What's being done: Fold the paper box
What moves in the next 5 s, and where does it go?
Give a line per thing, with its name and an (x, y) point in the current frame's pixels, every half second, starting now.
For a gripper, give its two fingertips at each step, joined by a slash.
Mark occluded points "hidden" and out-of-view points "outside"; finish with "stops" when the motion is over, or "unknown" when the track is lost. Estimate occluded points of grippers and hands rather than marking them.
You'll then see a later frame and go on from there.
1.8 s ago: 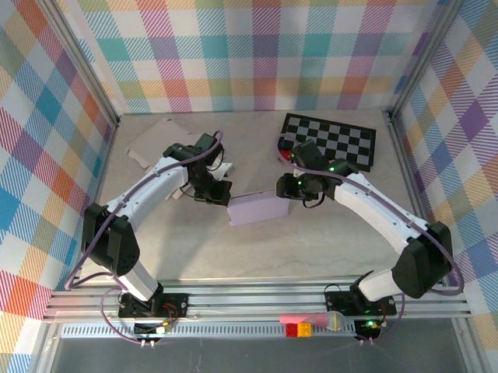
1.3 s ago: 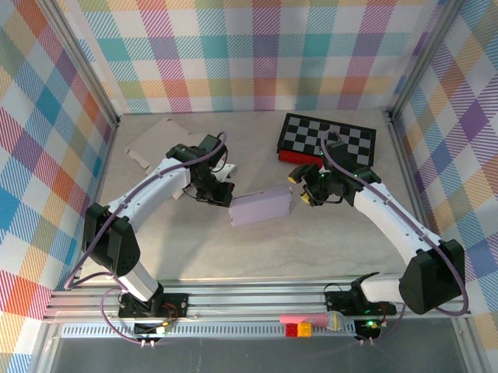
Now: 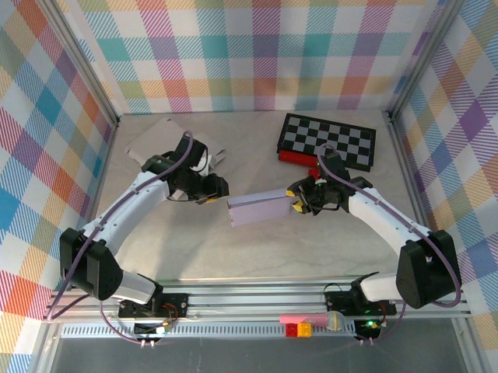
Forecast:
lavender folded paper box: (259, 207) (260, 207) (261, 207) (274, 209) (296, 214) (300, 216) (313, 217) (339, 215) (344, 214) stops
white cardboard box blank: (174, 159) (174, 159) (174, 159) (174, 159) (174, 159) (174, 159) (174, 159) (174, 159) (179, 162) (186, 167) (193, 172)
robot's left gripper: (218, 198)/(227, 195) (224, 204)/(231, 200) (229, 204)/(231, 204) (239, 208)/(239, 208) (251, 237)/(254, 238) (259, 216)/(269, 214) (283, 218)/(289, 216) (312, 215)/(318, 212) (289, 205)/(297, 201) (186, 164)/(192, 158) (199, 180)/(202, 176)
robot's right gripper: (288, 195)/(293, 204) (288, 195)/(293, 204) (288, 195)/(293, 203) (296, 199)/(300, 204) (315, 233)/(321, 240) (305, 220)/(314, 232) (312, 194)/(324, 205) (328, 187)/(343, 198) (320, 182)/(336, 192) (279, 179)/(293, 187) (271, 179)/(283, 187)

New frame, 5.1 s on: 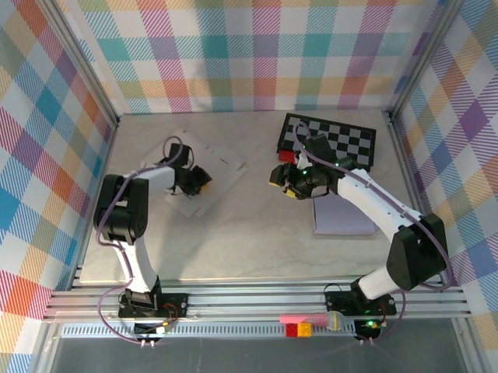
white cardboard box blank: (195, 173) (205, 180) (216, 187) (225, 193) (225, 193) (226, 191) (226, 186) (229, 177) (236, 162) (244, 155) (250, 164)
robot's left gripper: (207, 186)/(210, 182) (235, 185)/(239, 180) (181, 174)/(185, 169) (183, 179)/(187, 175) (184, 180)/(188, 176) (185, 184)/(189, 180) (185, 184)/(189, 180) (181, 171)/(187, 166) (197, 152)/(206, 151) (208, 174)/(219, 181) (220, 178)/(232, 187)
robot's right gripper: (271, 182)/(283, 191) (271, 203)/(283, 212) (260, 202)/(270, 212) (256, 201)/(264, 210) (256, 201)/(263, 210) (257, 196)/(261, 202) (255, 189)/(256, 191) (252, 177)/(252, 177) (251, 135)/(251, 135) (260, 134)/(260, 135) (270, 136)/(270, 136)

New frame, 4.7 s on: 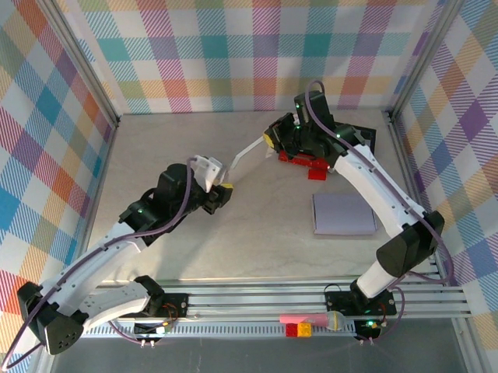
white cardboard box blank: (247, 159) (253, 168) (255, 181) (254, 196) (250, 194) (253, 183) (256, 175) (255, 173) (253, 173) (256, 184) (251, 195)
robot's left gripper: (219, 178)/(230, 186) (219, 176)/(231, 185) (176, 150)/(187, 147) (177, 173)/(185, 168) (185, 206)/(191, 201) (203, 190)/(205, 181) (217, 179)/(216, 172) (225, 178)/(224, 171) (223, 175)/(223, 167) (216, 190)/(221, 180) (187, 219)/(196, 211)
robot's right gripper: (265, 136)/(265, 137) (275, 142)/(275, 142) (260, 143)/(260, 143) (242, 159)/(242, 159) (244, 153)/(244, 153) (263, 139)/(263, 140) (273, 135)/(273, 135) (273, 132)/(273, 132) (270, 134)/(270, 134) (269, 138)/(269, 138) (247, 155)/(247, 155)

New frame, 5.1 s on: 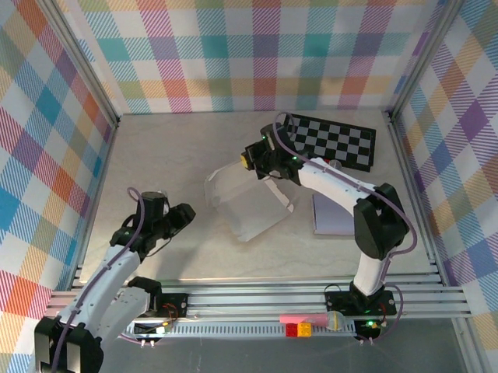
robot's left gripper: (182, 220)/(191, 212) (188, 214)/(196, 210) (200, 211)/(209, 211) (206, 207)/(215, 208) (209, 207)/(218, 208) (209, 206)/(218, 206) (208, 207)/(217, 208) (209, 205)/(217, 206) (213, 203)/(217, 203) (217, 198)/(217, 198) (216, 196)/(217, 196)
robot's right gripper: (243, 158)/(243, 158) (234, 164)/(234, 164) (231, 166)/(231, 166) (230, 167)/(230, 167) (231, 168)/(231, 168) (231, 170)/(231, 170) (229, 170)/(229, 170) (226, 170)/(226, 170) (228, 169)/(228, 169) (230, 165)/(230, 165) (231, 165)/(231, 165)

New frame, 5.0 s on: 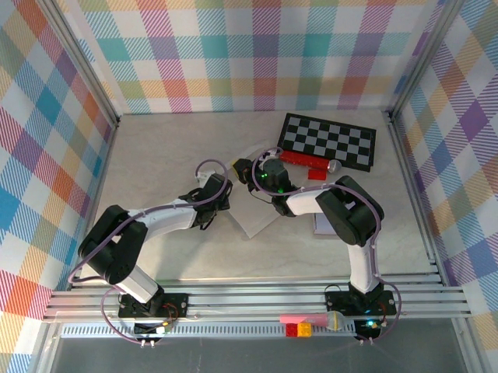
white cardboard box blank: (251, 192) (252, 191) (253, 192) (253, 192) (251, 188) (249, 182) (252, 177) (256, 172) stops
robot's left gripper: (216, 196)/(217, 196) (217, 195)/(219, 195) (217, 193)/(219, 193) (218, 193)/(218, 193) (214, 181)/(214, 181) (212, 179)/(213, 178) (213, 182)/(213, 182) (228, 176)/(228, 176) (231, 176)/(231, 176) (230, 174)/(231, 174) (223, 172)/(223, 172)
robot's right gripper: (231, 165)/(231, 165) (232, 164)/(232, 164) (236, 165)/(236, 165) (237, 165)/(237, 165) (244, 136)/(254, 152) (283, 131)/(291, 142) (290, 137)/(299, 149) (300, 131)/(302, 137) (290, 135)/(291, 139) (282, 135)/(284, 137) (296, 119)/(302, 122)

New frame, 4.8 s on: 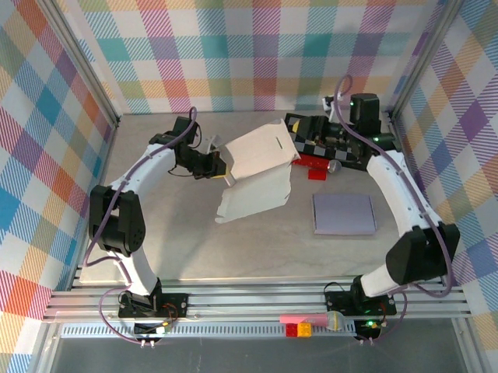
robot's right gripper: (293, 128)/(300, 132) (275, 113)/(280, 117) (270, 110)/(276, 116) (265, 121)/(274, 128) (260, 124)/(270, 131) (292, 143)/(303, 151) (291, 122)/(294, 127) (282, 129)/(284, 133) (274, 132)/(280, 134) (271, 140)/(280, 138) (277, 141)/(277, 141)

